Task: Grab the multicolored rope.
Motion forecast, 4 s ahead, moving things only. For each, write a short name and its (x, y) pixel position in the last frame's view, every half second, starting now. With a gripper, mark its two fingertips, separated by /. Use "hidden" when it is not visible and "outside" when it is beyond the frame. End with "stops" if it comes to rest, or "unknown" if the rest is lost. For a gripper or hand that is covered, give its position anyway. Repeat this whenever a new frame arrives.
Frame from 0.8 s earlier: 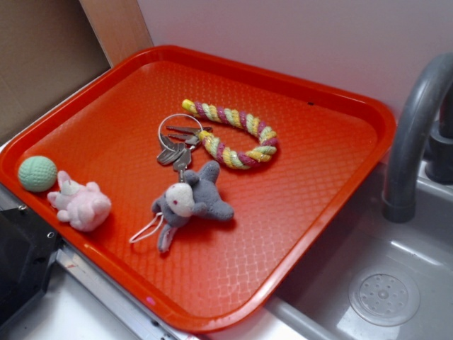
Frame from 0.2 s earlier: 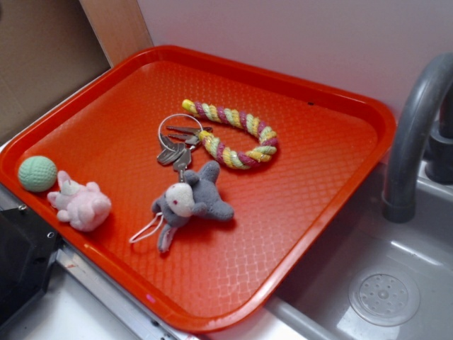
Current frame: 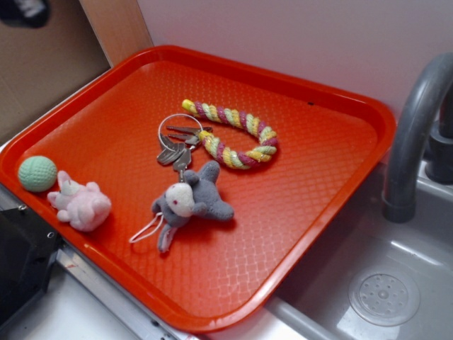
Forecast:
multicolored twisted rope: (234, 134) (234, 134) (234, 133) (236, 131) (237, 130) (238, 131) (243, 133) (218, 126) (155, 51)
robot's right gripper: outside/(39, 11) (83, 32)/(138, 28) (163, 66)/(218, 71) (215, 98)/(267, 108) (239, 122)/(286, 137) (248, 137)/(291, 152) (258, 143)/(281, 151) (235, 141)/(254, 149) (164, 41)/(185, 43)

